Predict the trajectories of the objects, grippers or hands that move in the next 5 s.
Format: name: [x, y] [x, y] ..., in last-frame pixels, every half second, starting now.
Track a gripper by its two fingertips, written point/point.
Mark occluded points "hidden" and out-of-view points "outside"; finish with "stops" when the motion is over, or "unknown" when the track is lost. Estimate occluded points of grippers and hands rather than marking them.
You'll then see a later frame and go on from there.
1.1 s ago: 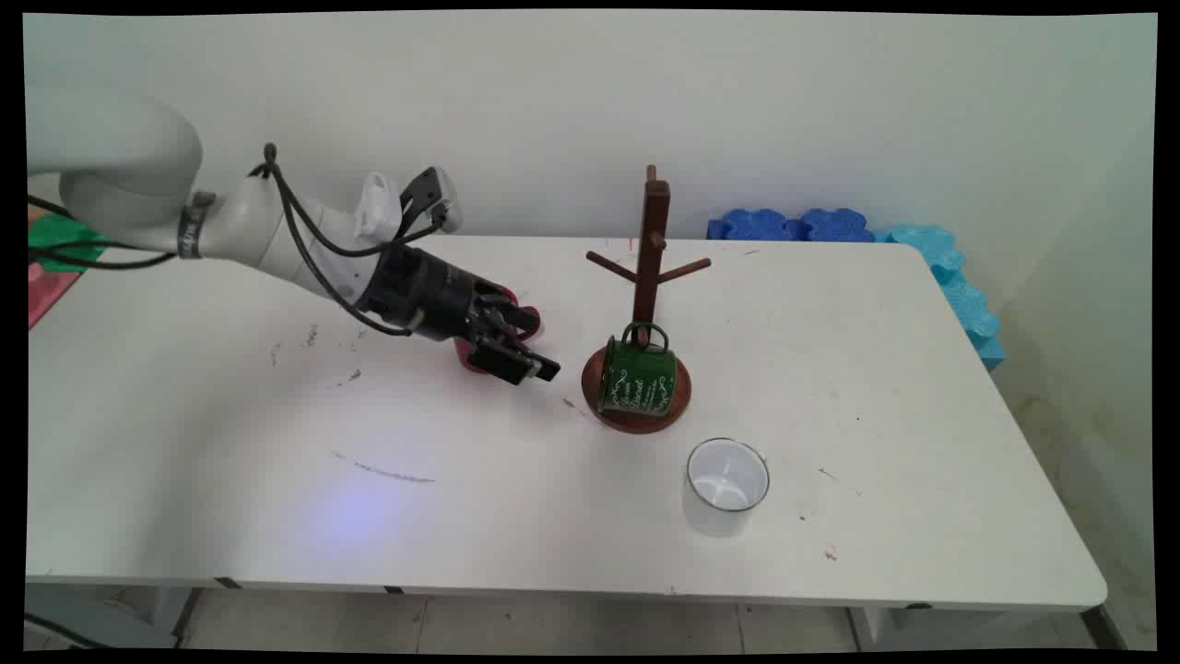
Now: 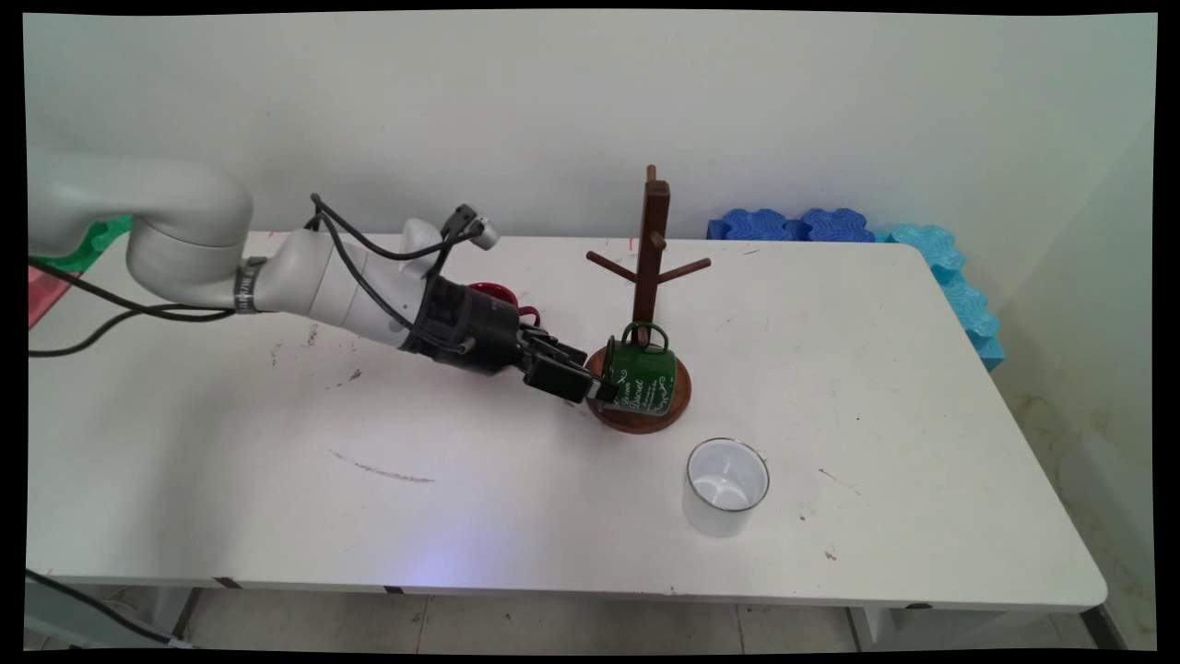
robot gripper: [614, 393]/[597, 360] [628, 398]/[615, 363] [643, 401]/[628, 364] [654, 400]/[638, 367] [658, 399]/[642, 374] [654, 400]/[643, 384] [653, 399]/[645, 387] [655, 399]/[647, 386] [659, 402]/[651, 389] [661, 412]/[654, 399] [648, 419]/[641, 406]

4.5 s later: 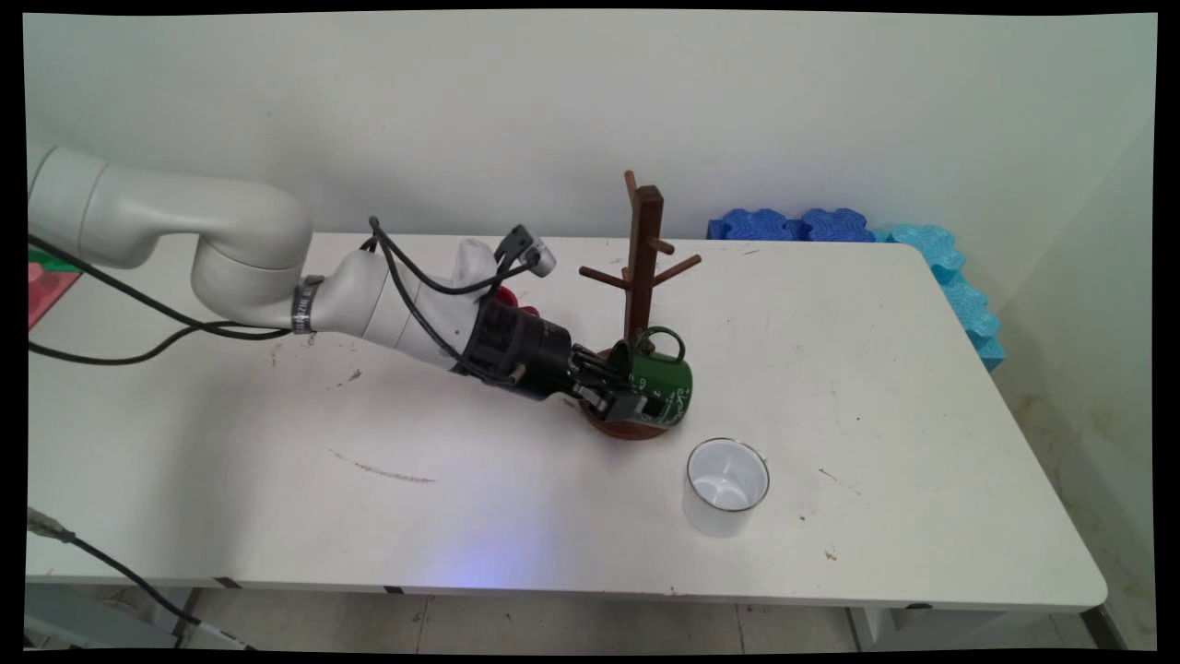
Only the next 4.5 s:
green mug: [655, 384] [643, 388] [631, 393] [610, 396] [569, 395] [528, 393] [510, 391] [494, 388] [483, 393] [478, 407]
robot gripper: [662, 411]/[655, 398] [649, 418]/[642, 405] [636, 425]/[630, 412] [612, 429]/[607, 416] [566, 426]/[563, 413] [521, 423]/[519, 410] [501, 420]/[500, 408] [482, 418]/[482, 406] [466, 423]/[468, 411] [453, 438]/[458, 424]

